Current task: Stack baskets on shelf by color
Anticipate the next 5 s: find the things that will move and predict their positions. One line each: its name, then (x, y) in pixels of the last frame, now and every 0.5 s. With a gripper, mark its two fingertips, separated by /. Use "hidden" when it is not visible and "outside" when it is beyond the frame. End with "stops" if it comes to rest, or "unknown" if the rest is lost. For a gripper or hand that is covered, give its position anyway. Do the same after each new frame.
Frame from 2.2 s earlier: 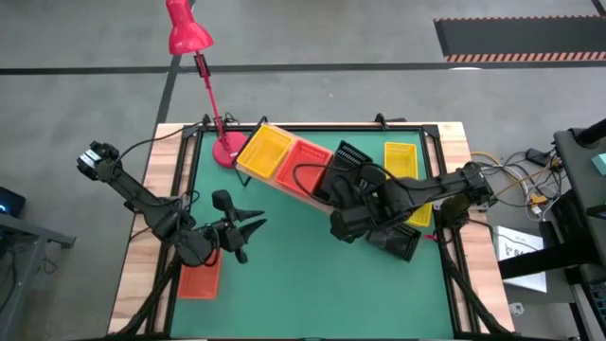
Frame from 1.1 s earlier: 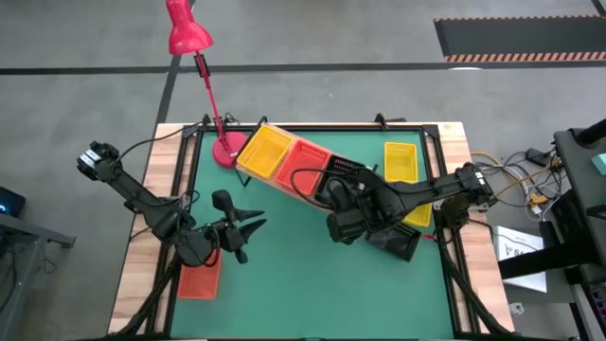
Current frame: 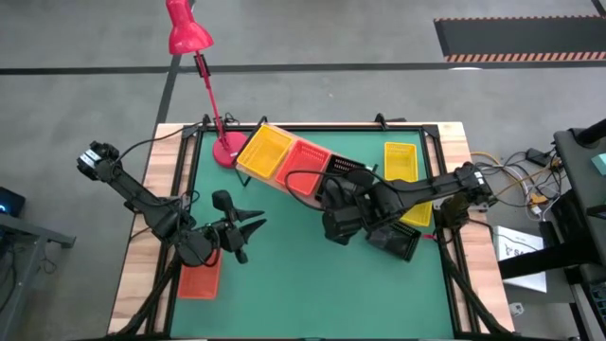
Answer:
robot's left gripper: (264, 213)/(266, 219) (264, 213)/(266, 219) (264, 214)/(266, 219) (264, 214)/(265, 220) (264, 214)/(265, 219) (264, 214)/(265, 219) (264, 214)/(265, 219) (264, 214)/(266, 220) (265, 215)/(266, 220) (266, 216)/(267, 222) (275, 237)/(276, 244)
robot's right gripper: (335, 201)/(335, 201) (333, 200)/(333, 200) (347, 201)/(347, 201) (352, 204)/(352, 204) (355, 207)/(355, 207) (347, 208)/(347, 208) (344, 213)/(344, 213) (335, 256)/(335, 256) (331, 259)/(331, 259) (326, 243)/(326, 243) (336, 234)/(336, 234)

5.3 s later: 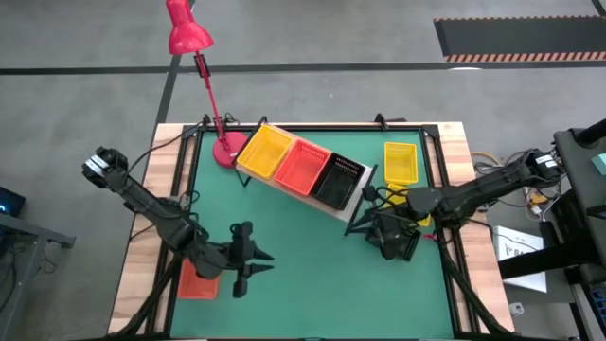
red plastic basket: (200, 273) (200, 273) (200, 273) (200, 273) (200, 273) (205, 273) (217, 272) (236, 260) (257, 246) (277, 231) (291, 192)
robot's left gripper: (274, 261)/(273, 267) (223, 283)/(222, 289) (201, 296)/(200, 302) (202, 291)/(200, 304) (205, 297)/(204, 301) (207, 303)/(207, 303) (220, 300)/(220, 300) (236, 290)/(236, 290) (247, 288)/(247, 288) (268, 263)/(268, 263) (286, 210)/(286, 210)
robot's right gripper: (346, 231)/(346, 231) (347, 231)/(347, 231) (348, 233)/(348, 233) (348, 233)/(348, 233) (348, 233)/(348, 233) (353, 238)/(353, 238) (357, 236)/(357, 236) (361, 214)/(361, 214) (376, 210)/(376, 210) stops

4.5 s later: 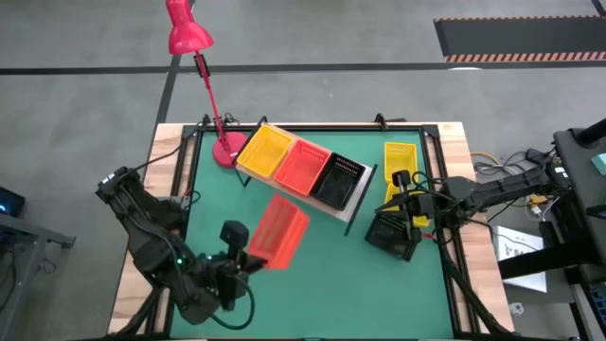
red plastic basket: (277, 231) (291, 192) (301, 161) (300, 162) (301, 162) (302, 164) (303, 167) (300, 168) stops
robot's left gripper: (268, 263)/(268, 263) (286, 210)/(286, 210) (292, 186)/(292, 186) (291, 184)/(291, 184) (293, 183)/(293, 183) (294, 180)/(293, 183) (295, 180)/(295, 183) (302, 176)/(299, 187) (312, 167)/(312, 168) stops

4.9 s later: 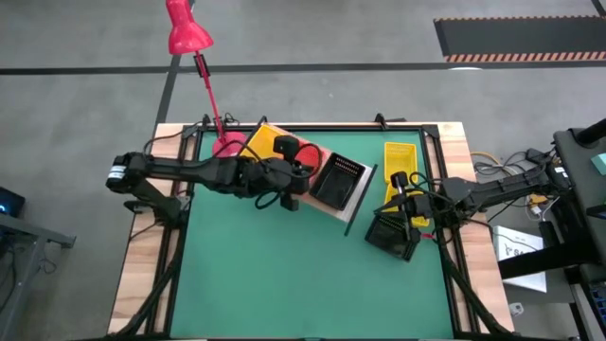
robot's left gripper: (313, 166)/(313, 166) (310, 209)/(310, 209) (301, 250)/(301, 250) (285, 238)/(285, 238) (279, 225)/(279, 225) (274, 223)/(274, 223) (267, 215)/(267, 215) (256, 207)/(256, 207) stops
robot's right gripper: (374, 212)/(374, 212) (373, 211)/(373, 211) (372, 209)/(372, 209) (361, 203)/(361, 203) (371, 163)/(371, 163) (386, 139)/(386, 139) (394, 139)/(396, 138) (385, 138)/(395, 136) (381, 144)/(390, 141) (379, 148)/(389, 145) (380, 150)/(386, 148)

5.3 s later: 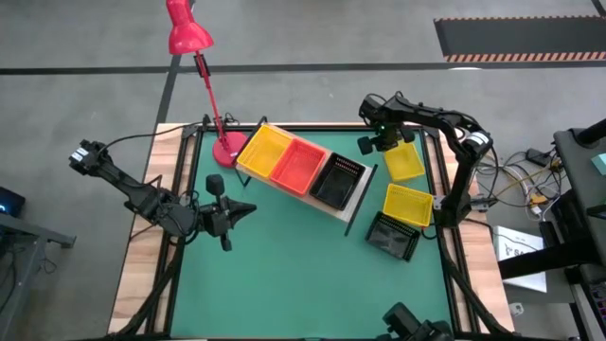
yellow plastic basket: (402, 160) (399, 150) (365, 114) (330, 108) (294, 120) (266, 130) (265, 133) (264, 143) (263, 147) stops
robot's left gripper: (256, 207)/(256, 207) (256, 207)/(256, 207) (257, 205)/(257, 205) (248, 197)/(248, 198) stops
robot's right gripper: (383, 149)/(383, 149) (381, 139)/(381, 139) (352, 124)/(352, 124) (320, 121)/(320, 121) (283, 143)/(283, 143) (272, 154)/(272, 154) (272, 155)/(272, 155) stops

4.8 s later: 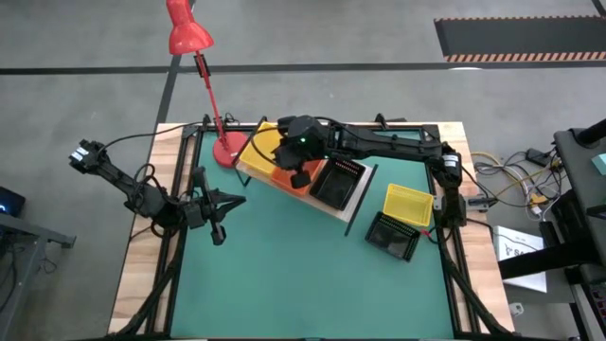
robot's left gripper: (245, 198)/(245, 198) (246, 200)/(246, 200) (250, 202)/(250, 202) (251, 203)/(251, 203) (263, 227)/(263, 227) (287, 250)/(287, 250) (311, 274)/(311, 274) (320, 286)/(320, 286) (325, 289)/(325, 289) (321, 286)/(321, 286) (320, 286)/(320, 286)
robot's right gripper: (274, 157)/(273, 153) (285, 179)/(284, 179) (305, 236)/(305, 236) (320, 254)/(320, 254) (340, 239)/(340, 239) (356, 231)/(356, 231) (360, 217)/(360, 217) (358, 224)/(358, 224) (368, 242)/(368, 242) (402, 261)/(402, 261) (417, 262)/(416, 259)

